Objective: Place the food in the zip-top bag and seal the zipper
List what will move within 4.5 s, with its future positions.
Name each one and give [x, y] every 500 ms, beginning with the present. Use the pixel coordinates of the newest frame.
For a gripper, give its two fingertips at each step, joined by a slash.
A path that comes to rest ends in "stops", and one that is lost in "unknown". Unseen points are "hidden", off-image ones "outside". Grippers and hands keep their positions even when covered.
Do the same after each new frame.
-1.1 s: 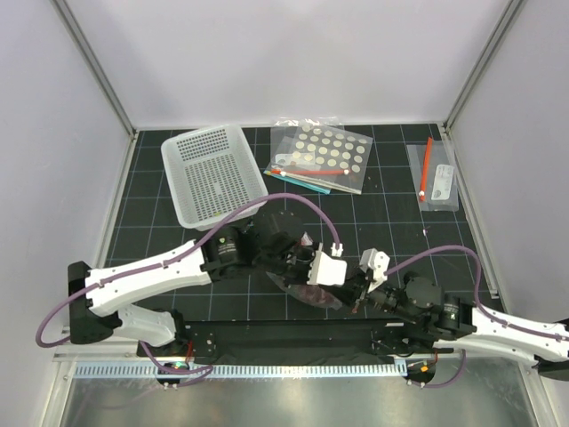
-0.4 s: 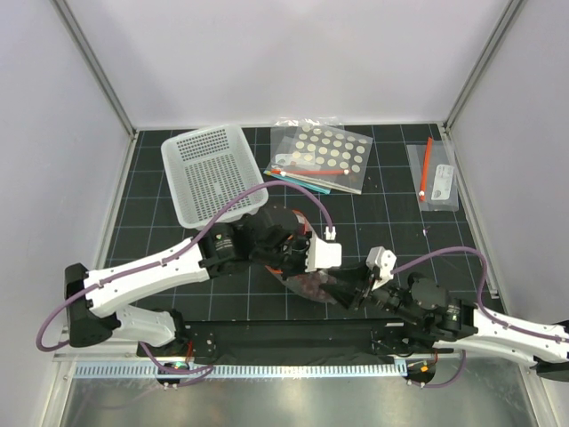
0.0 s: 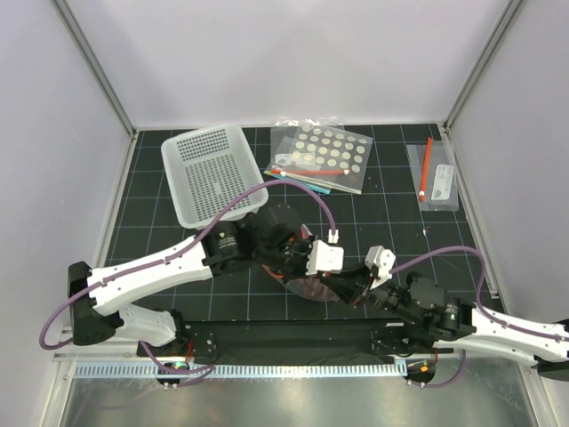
clear zip-top bag with orange zipper and toy fruit: [304, 268] [309, 270] [319, 269] [331, 258] [321, 248] [285, 223] [275, 217] stops
robot's left gripper: [323, 276]/[322, 276] [327, 272]/[327, 272] [315, 251]/[316, 252] [294, 235]/[294, 236] [266, 225]/[267, 226] [237, 217]/[238, 217] [211, 213]/[214, 214] [198, 215]/[234, 218] [195, 218]/[228, 219] [203, 218]/[236, 220]
robot's right gripper: [320, 278]/[323, 273] [329, 273]/[329, 273] [346, 258]/[346, 258] [372, 241]/[372, 241] [373, 232]/[373, 232] [333, 197]/[333, 197] [309, 180]/[311, 180] [301, 176]/[334, 171] [360, 204]/[392, 212] [363, 203]/[394, 214]

